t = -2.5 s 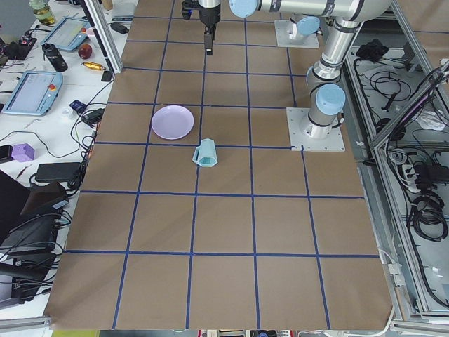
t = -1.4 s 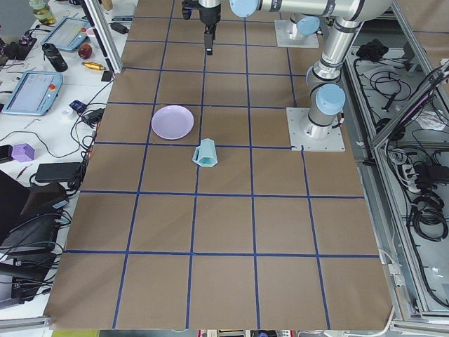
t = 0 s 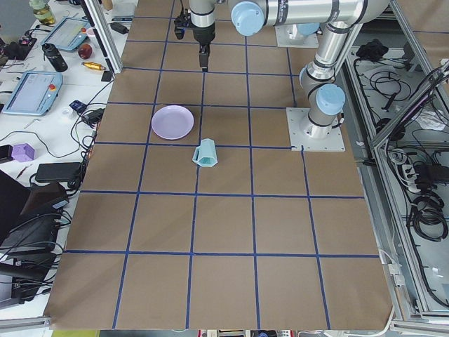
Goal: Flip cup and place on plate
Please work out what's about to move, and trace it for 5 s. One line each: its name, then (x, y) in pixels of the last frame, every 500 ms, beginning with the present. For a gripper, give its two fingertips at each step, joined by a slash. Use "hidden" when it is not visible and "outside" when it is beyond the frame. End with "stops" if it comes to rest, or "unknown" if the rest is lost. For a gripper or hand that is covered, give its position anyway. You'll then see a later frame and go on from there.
robot's left gripper: (206, 71)/(208, 54) (205, 89)/(207, 70) (202, 112)/(205, 91) (200, 135)/(203, 114) (198, 150)/(200, 129) (200, 162)/(199, 141) (204, 167)/(203, 147) (209, 164)/(207, 146) (209, 159)/(207, 142) (208, 154)/(207, 143) (207, 149)/(207, 147)

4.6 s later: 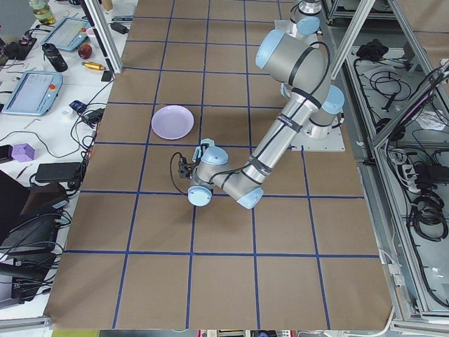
light blue faceted cup: (206, 153) hidden hidden hidden (191, 116) (187, 112) (180, 103) (173, 95) (175, 100) (173, 104) (171, 108)
robot's left gripper: (208, 154)/(207, 143) (207, 149)/(207, 147) (204, 142)/(204, 140) (201, 128)/(200, 126) (196, 116)/(196, 114) (188, 104)/(189, 101) (183, 93)/(183, 91) (178, 89)/(178, 87) (179, 93)/(180, 92) (178, 100)/(179, 98) (178, 103)/(179, 102)

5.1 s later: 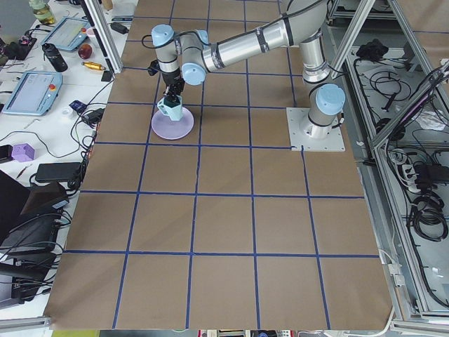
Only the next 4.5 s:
robot's left gripper: (178, 103)/(179, 102) (177, 107)/(178, 106) (178, 109)/(179, 108) (176, 111)/(180, 107) (171, 109)/(182, 98) (173, 99)/(184, 88) (187, 79)/(196, 67) (201, 61)/(205, 48) (216, 54)/(215, 40) (220, 47)/(219, 34)

